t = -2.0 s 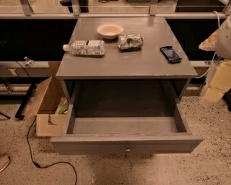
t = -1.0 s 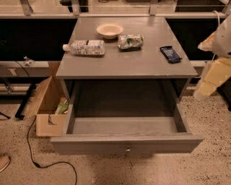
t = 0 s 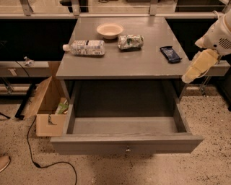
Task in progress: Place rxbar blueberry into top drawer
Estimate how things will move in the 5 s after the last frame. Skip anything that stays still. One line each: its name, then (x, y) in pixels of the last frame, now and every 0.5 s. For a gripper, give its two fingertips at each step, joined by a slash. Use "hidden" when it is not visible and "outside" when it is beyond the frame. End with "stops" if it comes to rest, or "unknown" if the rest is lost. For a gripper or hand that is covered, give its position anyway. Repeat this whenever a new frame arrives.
dark blue rxbar blueberry bar: (171, 55) (171, 55) (171, 55) (171, 55) (171, 55) (171, 55) (171, 55) (171, 55) (171, 55) (168, 55) (160, 55)
robot gripper: (185, 80)/(196, 43) (171, 68)/(187, 38) (158, 60)/(179, 37) (151, 60)/(174, 38) (148, 60)/(172, 40) (150, 60)/(174, 42) (155, 60)/(179, 45) (155, 60)/(179, 46) (158, 59)/(178, 49) (161, 57)/(170, 52) (157, 57)/(164, 51)

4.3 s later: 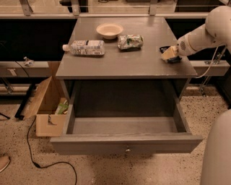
dark blue rxbar blueberry bar: (171, 55) (163, 55) (163, 54) (166, 55) (166, 58) (165, 65) (162, 83) (159, 101) (155, 108) (149, 109) (141, 108)
robot gripper: (163, 57)/(173, 52) (158, 57)/(166, 51) (160, 56)/(167, 50) (165, 57)/(170, 51) (165, 60)/(170, 53) (164, 67)/(168, 60) (161, 86)/(165, 76) (159, 104)/(161, 94) (155, 111)/(156, 101) (150, 112)/(150, 102) (142, 112)/(141, 100)

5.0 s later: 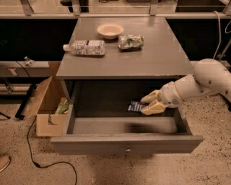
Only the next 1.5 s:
dark blue rxbar blueberry bar: (141, 108) (140, 110) (138, 112) (138, 121)
robot gripper: (142, 112)/(141, 100) (140, 113)/(140, 103) (139, 115)/(138, 105) (142, 122)/(140, 99)

